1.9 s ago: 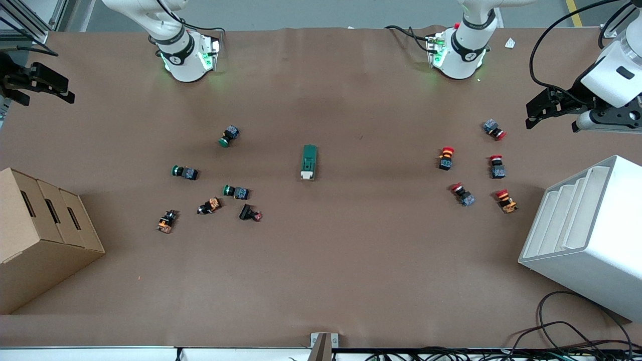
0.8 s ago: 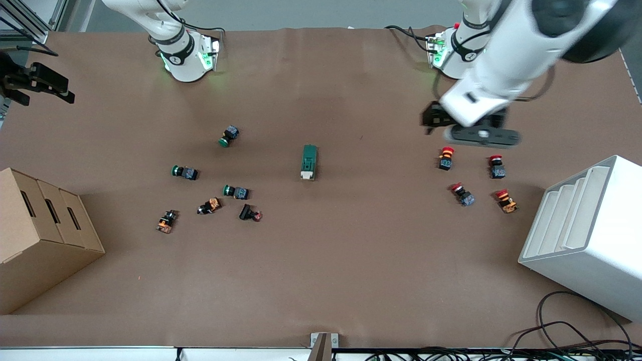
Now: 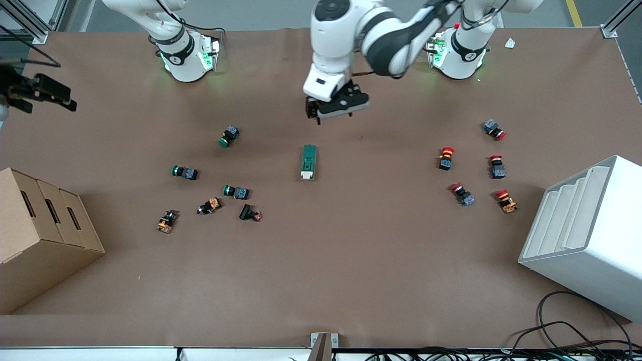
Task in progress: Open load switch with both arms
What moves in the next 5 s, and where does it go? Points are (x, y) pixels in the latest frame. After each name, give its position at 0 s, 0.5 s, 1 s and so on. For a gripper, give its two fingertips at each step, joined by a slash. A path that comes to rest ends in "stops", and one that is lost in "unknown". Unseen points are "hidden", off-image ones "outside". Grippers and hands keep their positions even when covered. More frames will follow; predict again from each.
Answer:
robot's left gripper: (318, 122)/(347, 115) (303, 132)/(327, 123) (299, 138)/(323, 133) (298, 144)/(323, 143) stops
robot's right gripper: (34, 111)/(75, 109) (55, 148)/(92, 148) (70, 160)/(105, 160) (110, 166)/(144, 169) (140, 176)/(172, 181) (189, 170)/(216, 187) (238, 175)/(255, 200) (265, 176)/(273, 204) (287, 168)/(291, 194) (296, 161)/(300, 186) (300, 152)/(304, 177)

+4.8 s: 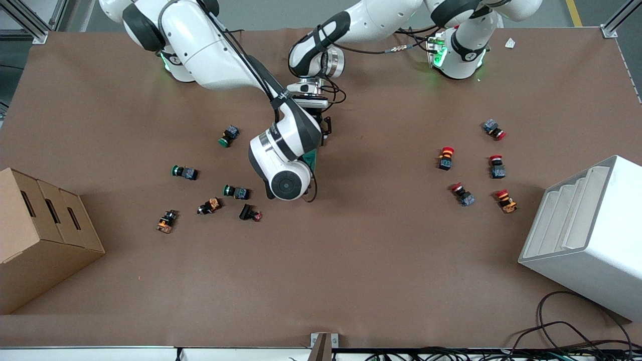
robot's left gripper: (297, 145)/(321, 146) (297, 145)/(321, 146) (297, 145)/(321, 146) (298, 145)/(321, 147) (298, 146)/(321, 148) (297, 147)/(322, 146) (290, 141)/(316, 136) (306, 157)/(337, 147) (385, 180)/(422, 170) (485, 170)/(528, 167) (535, 133)/(578, 136)
robot's right gripper: (300, 155)/(304, 180) (301, 145)/(306, 170) (303, 134)/(309, 159) (304, 126)/(310, 150) (295, 133)/(304, 156) (260, 161)/(278, 182) (191, 184)/(220, 197) (122, 196)/(156, 199) (64, 191)/(102, 189) (41, 169)/(82, 167) (42, 169)/(83, 166)

